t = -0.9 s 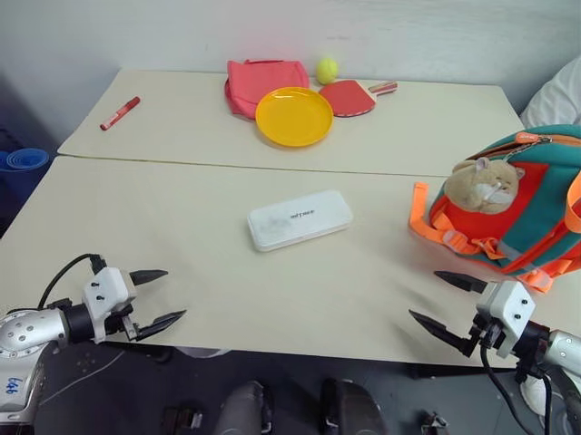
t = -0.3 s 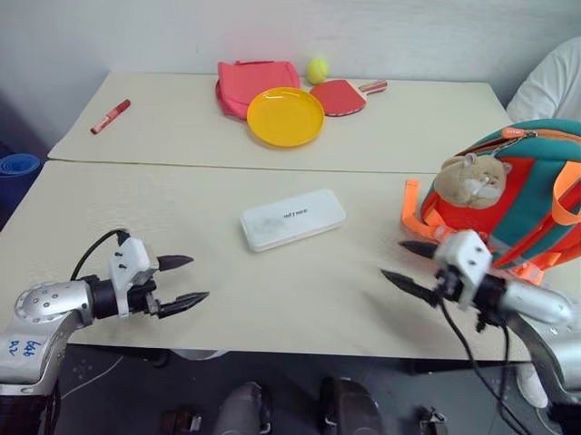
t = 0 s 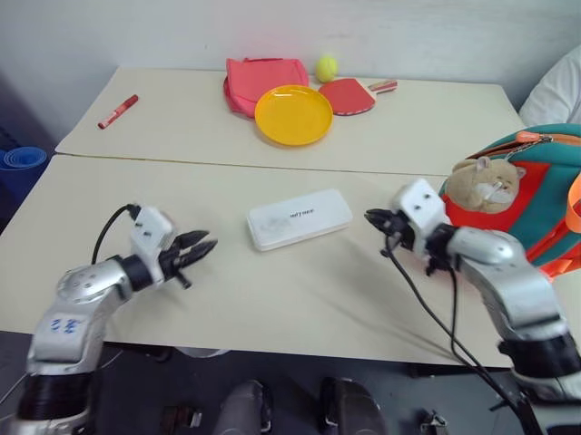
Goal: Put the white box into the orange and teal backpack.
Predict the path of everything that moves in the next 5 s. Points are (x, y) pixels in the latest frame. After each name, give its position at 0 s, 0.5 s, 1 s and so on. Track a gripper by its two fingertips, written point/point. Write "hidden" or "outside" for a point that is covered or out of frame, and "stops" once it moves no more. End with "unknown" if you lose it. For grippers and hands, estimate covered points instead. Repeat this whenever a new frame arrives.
white box: (299, 219) (296, 218) (294, 222) (295, 265) (299, 274) (302, 284) (298, 287) (300, 282) (307, 264) (306, 266) (281, 248)
orange and teal backpack: (527, 202) (527, 202) (527, 202) (527, 202) (527, 202) (527, 202) (527, 202) (527, 202) (526, 202) (521, 199) (479, 194)
plush hamster keychain: (482, 185) (477, 182) (475, 182) (471, 181) (475, 184) (480, 186) (485, 188) (487, 189) (482, 186) (474, 178) (406, 164)
left gripper: (210, 232)/(218, 241) (242, 220)/(243, 223) (243, 229)/(244, 232) (237, 265)/(237, 268) (250, 268)/(248, 275) (263, 271)/(259, 281) (281, 275)/(274, 285) (283, 278)/(278, 283) (282, 267)/(277, 272) (280, 272)/(276, 275) (260, 257)/(256, 259)
right gripper: (366, 211)/(364, 216) (348, 200)/(346, 204) (346, 209)/(345, 213) (353, 266)/(353, 269) (358, 274)/(358, 277) (362, 282)/(362, 285) (359, 286)/(359, 290) (388, 295)/(382, 301) (494, 284)/(467, 298) (480, 244)/(462, 245) (414, 229)/(405, 224)

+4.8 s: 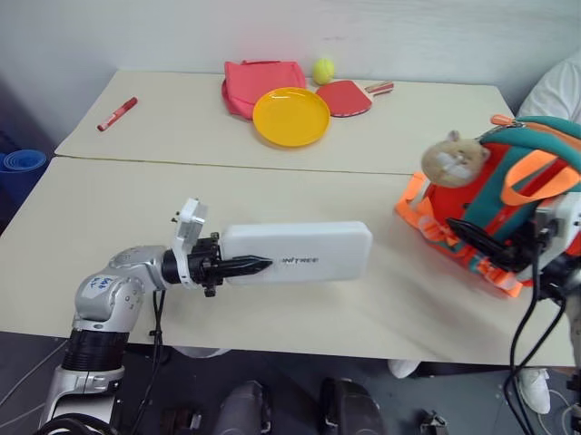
white box: (296, 252) (258, 241) (238, 218) (245, 179) (296, 184) (348, 190) hidden hidden hidden hidden hidden
orange and teal backpack: (514, 195) (427, 193) (398, 203) (409, 215) (409, 217) (410, 219) (412, 211) (412, 215) (403, 215) (397, 218) (402, 223)
plush hamster keychain: (453, 161) (336, 169) (298, 193) (310, 217) (309, 224) (307, 231) (327, 230) (316, 218) (276, 206) (261, 219) (282, 246)
left gripper: (273, 262)/(269, 265) (241, 249)/(236, 250) (222, 227)/(217, 228) (227, 192)/(223, 193) (278, 200)/(276, 196) (329, 208)/(329, 199) (332, 214)/(334, 181) (304, 237)/(303, 184) (272, 224)/(269, 187) (264, 231)/(261, 208) (253, 274)/(247, 247)
right gripper: (456, 226)/(446, 219) (351, 234)/(343, 230) (337, 255)/(329, 253) (374, 276)/(367, 275) (371, 276)/(364, 275) (369, 275)/(361, 275) (361, 263)/(353, 261) (363, 265)/(356, 264) (363, 266)/(356, 265) (364, 267)/(357, 265) (400, 268)/(386, 283)

